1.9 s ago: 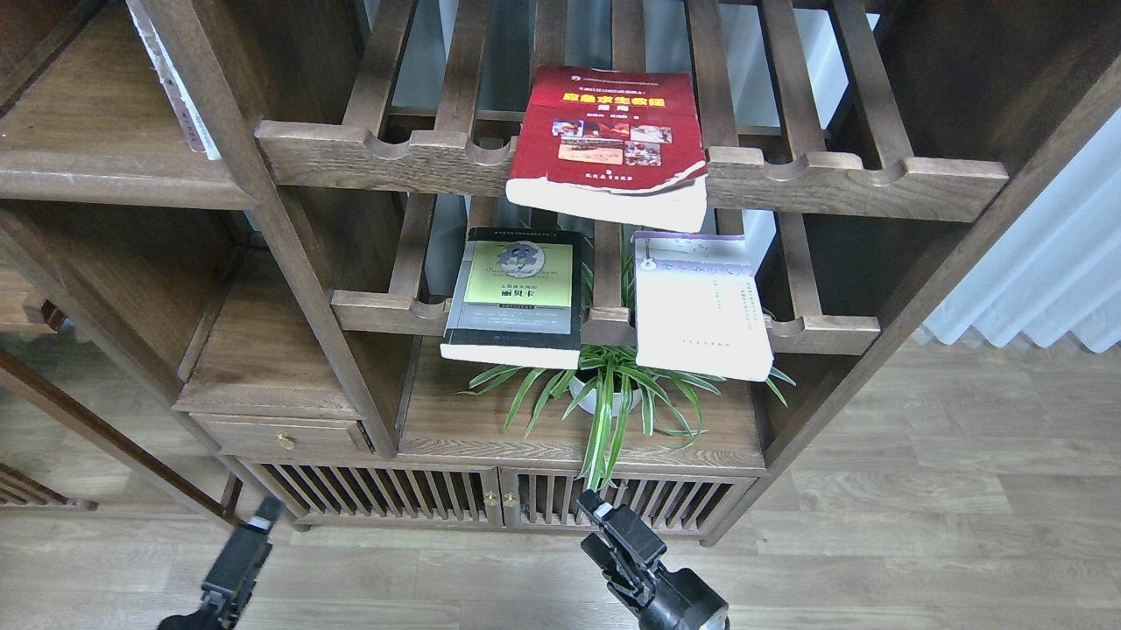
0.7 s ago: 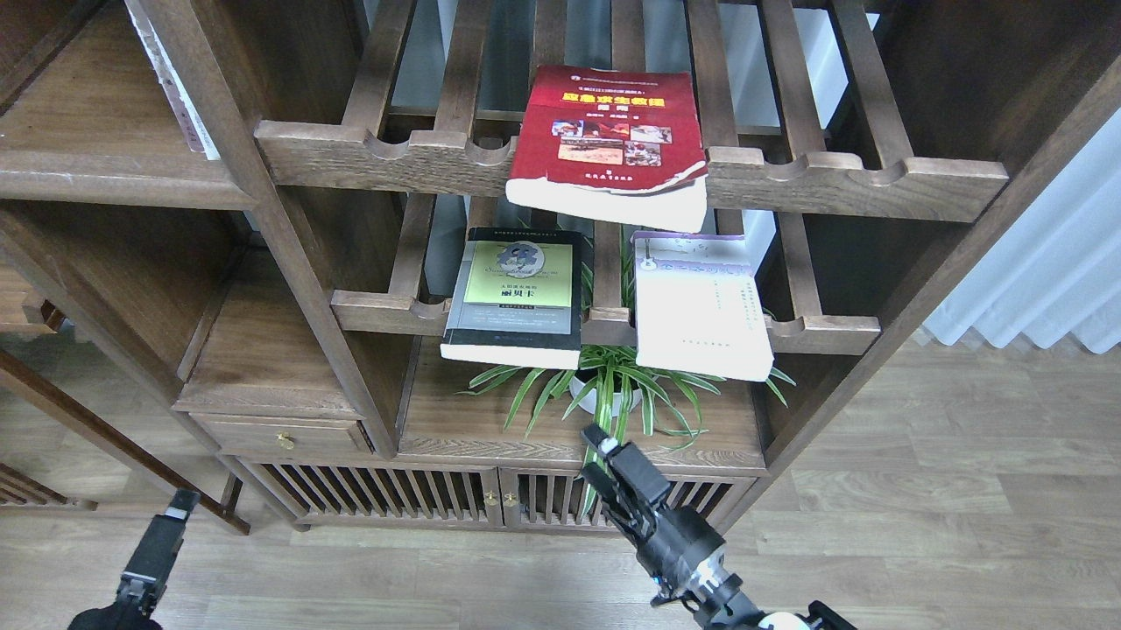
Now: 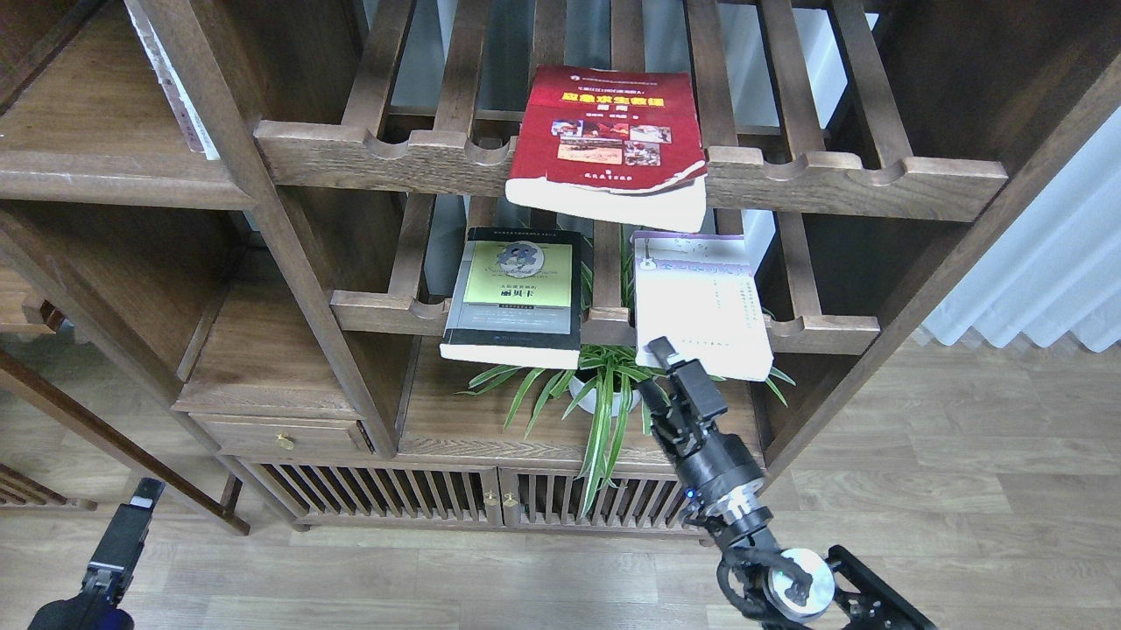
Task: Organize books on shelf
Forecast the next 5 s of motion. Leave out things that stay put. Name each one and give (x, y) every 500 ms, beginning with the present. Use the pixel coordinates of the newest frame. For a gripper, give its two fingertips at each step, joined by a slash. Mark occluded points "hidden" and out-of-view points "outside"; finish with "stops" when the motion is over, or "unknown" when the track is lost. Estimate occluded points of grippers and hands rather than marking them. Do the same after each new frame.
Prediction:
white paperback book: (701, 304) (699, 303) (698, 302) (689, 315) (614, 442) (540, 538) (511, 565) (495, 586) (494, 583) (342, 550) (113, 395)
black and green book: (515, 297) (515, 297) (515, 297) (515, 297) (500, 295) stops
robot's left gripper: (115, 488)/(203, 512) (95, 479)/(186, 502) (94, 480)/(185, 502) (101, 493)/(188, 519) (154, 519)/(231, 552) (262, 538)/(330, 577) (392, 541)/(454, 586) (450, 559)/(484, 586) (473, 568)/(476, 571) (312, 526)/(315, 528) (31, 299)/(36, 302)
robot's right gripper: (685, 347)/(620, 371) (708, 332)/(666, 341) (691, 337)/(681, 339) (674, 365)/(666, 366) (612, 490)/(604, 493) (547, 575)/(537, 583) (521, 608)/(512, 618) outside (544, 616)/outside (561, 596)/outside (564, 593)/outside

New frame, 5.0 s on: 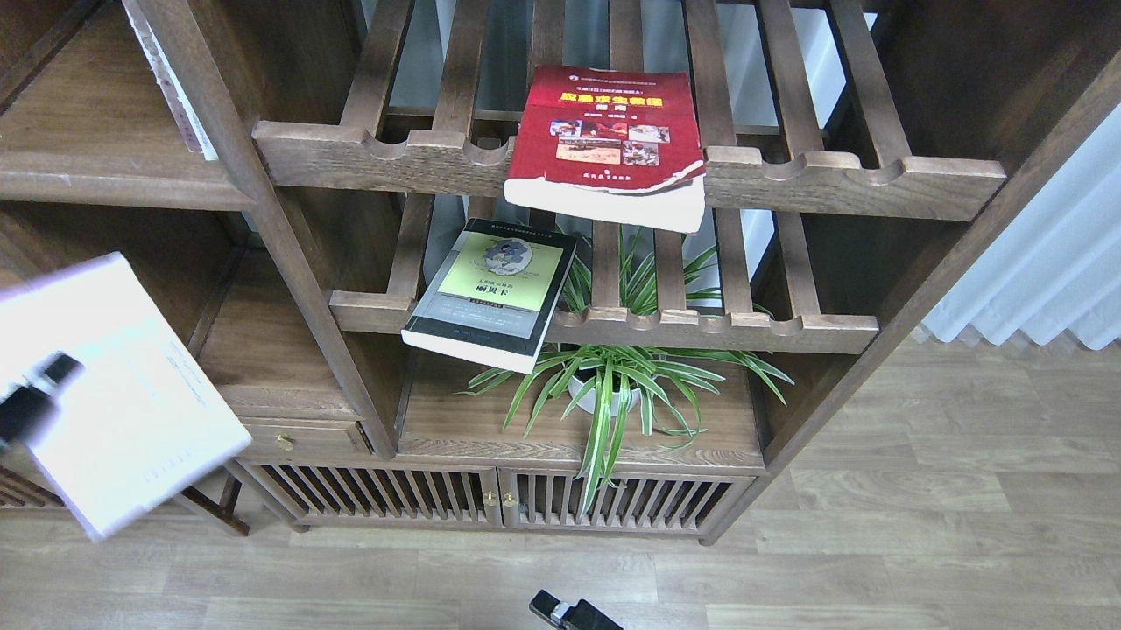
white paperback book: (110, 394) (1, 116) hidden hidden (95, 0) (114, 45) (102, 60) stops
robot's left gripper: (26, 294)/(32, 297) outside outside outside outside outside outside outside outside/(54, 255) outside/(95, 348) outside/(94, 369)
robot's right gripper: (564, 593)/outside (563, 599)/outside (561, 603)/outside (562, 605)/outside (566, 598)/outside (570, 594)/outside (600, 555)/(541, 600) (627, 511)/(565, 544) (672, 428)/(608, 454) (738, 313)/(666, 344) (702, 260)/(624, 318)

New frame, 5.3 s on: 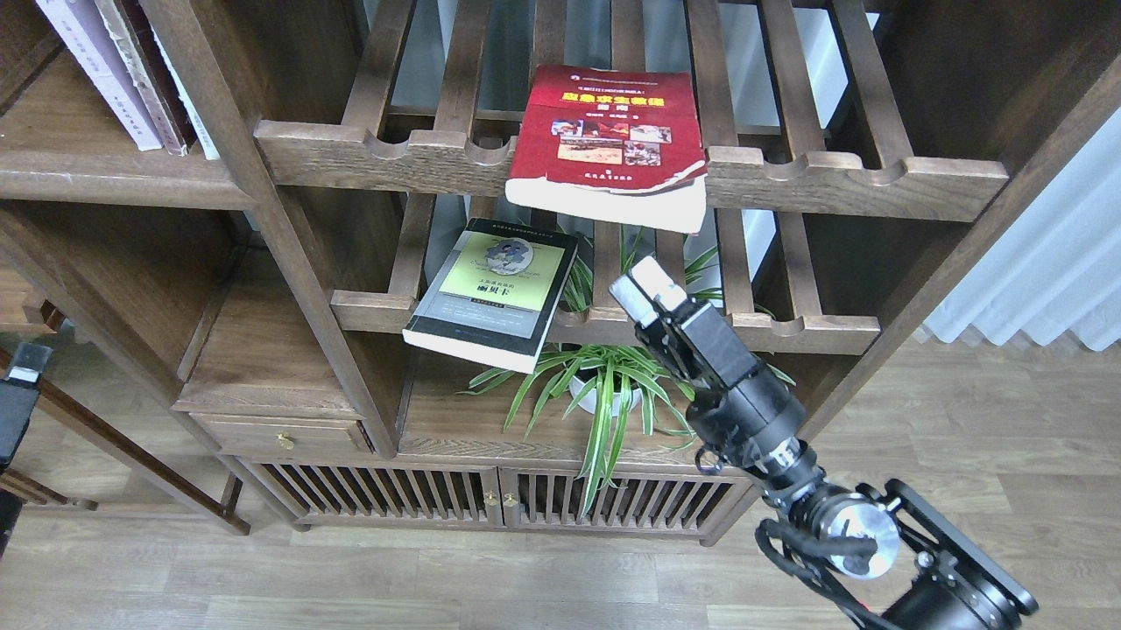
red paperback book: (608, 145) (608, 145) (608, 145) (608, 145) (614, 142) (627, 125) (673, 167) (735, 283) (779, 398) (756, 448) (642, 504)
robot's left gripper: outside/(93, 375) outside/(85, 382) outside/(82, 383) outside/(79, 383) outside/(78, 384) outside/(71, 382) outside/(73, 400) outside/(100, 416) (103, 411)/(195, 441) (263, 454)/(336, 490) (409, 486)/(475, 531)
robot's right gripper: (663, 231)/(581, 296) (636, 181)/(546, 251) (602, 169)/(509, 234) (602, 143)/(511, 206) (631, 127)/(554, 173) (621, 147)/(616, 149) (663, 191)/(657, 193) (737, 337)/(732, 339) (796, 423)/(791, 424) (753, 484)/(748, 486) (627, 531)/(622, 534)

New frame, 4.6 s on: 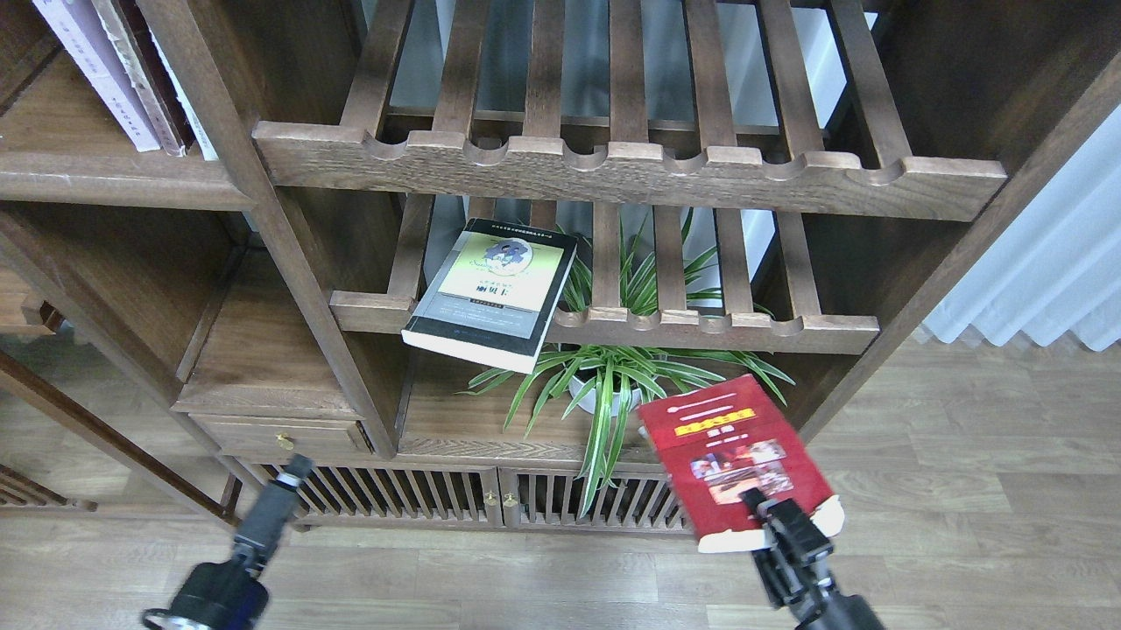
white paperback book: (96, 61) (96, 61) (96, 61) (96, 61) (96, 61) (96, 61) (96, 61) (98, 61) (102, 61) (107, 61) (119, 60)
red paperback book: (739, 466) (611, 516) (551, 544) (547, 548) (499, 534) (337, 478) (176, 421) (75, 284) (36, 137) (0, 0) hidden
robot's left gripper: (300, 462)/(371, 500) (429, 485)/(495, 530) (482, 510)/(535, 547) (520, 518)/(537, 530) (523, 532)/(528, 536) (465, 515)/(470, 518) (186, 406)/(193, 410) outside outside outside outside
robot's right gripper: (730, 496)/(726, 498) (599, 544)/(594, 547) (565, 563)/(561, 567) (560, 592)/(555, 596) (567, 584)/(548, 604) (587, 577)/outside (585, 572)/outside (585, 578)/outside (582, 588)/outside stops

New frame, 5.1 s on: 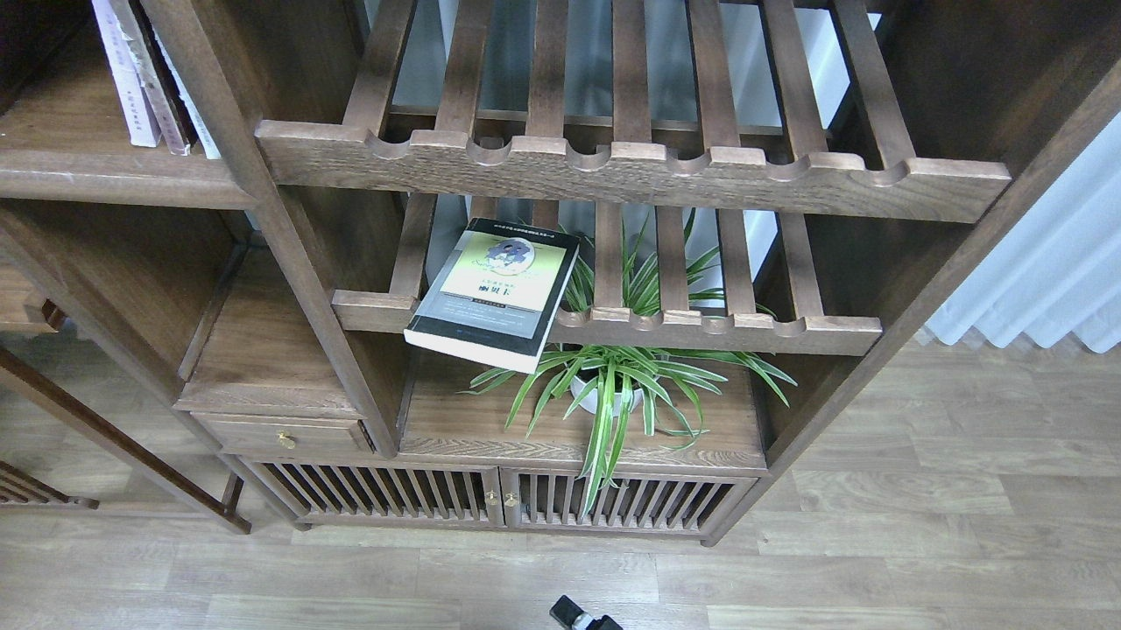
robot's left gripper: outside outside outside outside/(0, 73) (36, 218)/(110, 266) (71, 371)/(158, 418) (73, 432)/(154, 475) (65, 434)/(147, 476) (60, 434)/(142, 476) (55, 439)/(138, 481) (50, 440)/(133, 481)
robot's right gripper: (585, 592)/outside (586, 591)/outside (587, 583)/outside (586, 566)/(526, 626) (585, 542)/(525, 600) (574, 501)/(514, 558) (549, 403)/(491, 464) (560, 369)/(510, 426) (556, 336)/(507, 394) (554, 343)/(502, 402) (562, 323)/(514, 380)

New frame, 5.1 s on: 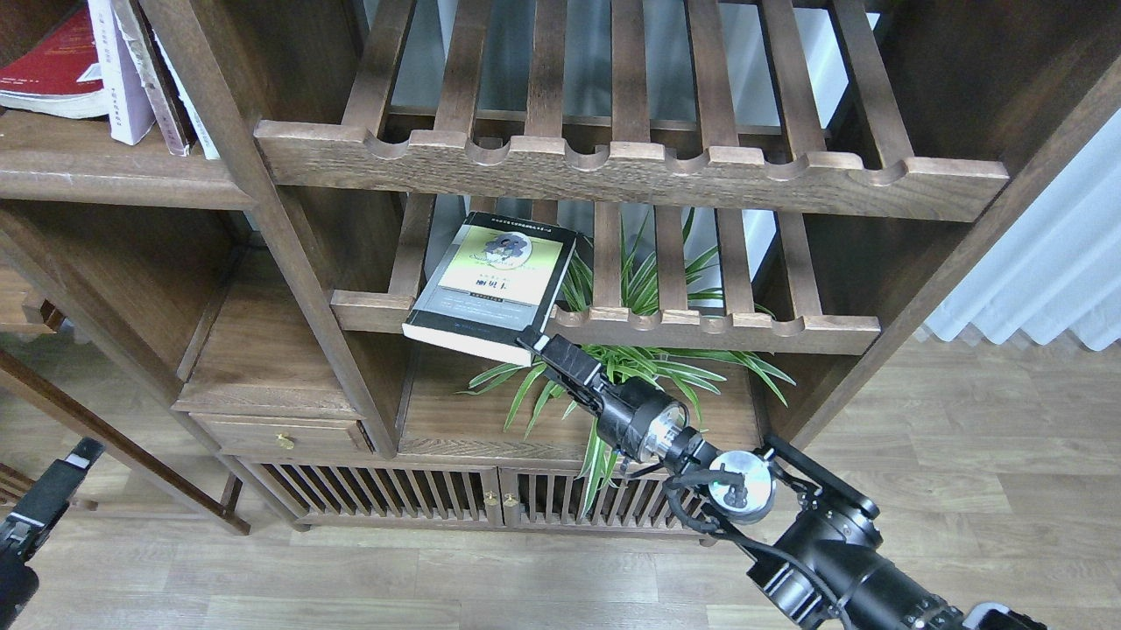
black and green book: (492, 287) (492, 287) (490, 286) (486, 285) (456, 309) (391, 455) (396, 482) (395, 508) (396, 520) stops
robot's left gripper: (49, 440)/(133, 481) (47, 444)/(131, 484) (47, 444)/(131, 484) (48, 442)/(132, 483) (52, 442)/(136, 481) (199, 474)/(267, 512) (267, 458)/(333, 499) (327, 457)/(384, 496) (372, 473)/(402, 497) (395, 481)/(400, 485) (373, 489)/(378, 494)
robot's right gripper: (562, 320)/(514, 377) (548, 311)/(506, 365) (539, 317)/(508, 353) (514, 318)/(505, 328) (467, 356)/(465, 359) (427, 499)/(425, 503) (433, 523)/(431, 527) (430, 548)/(429, 553) (430, 561)/(429, 566) (432, 561)/(431, 566) (440, 529)/(438, 534)

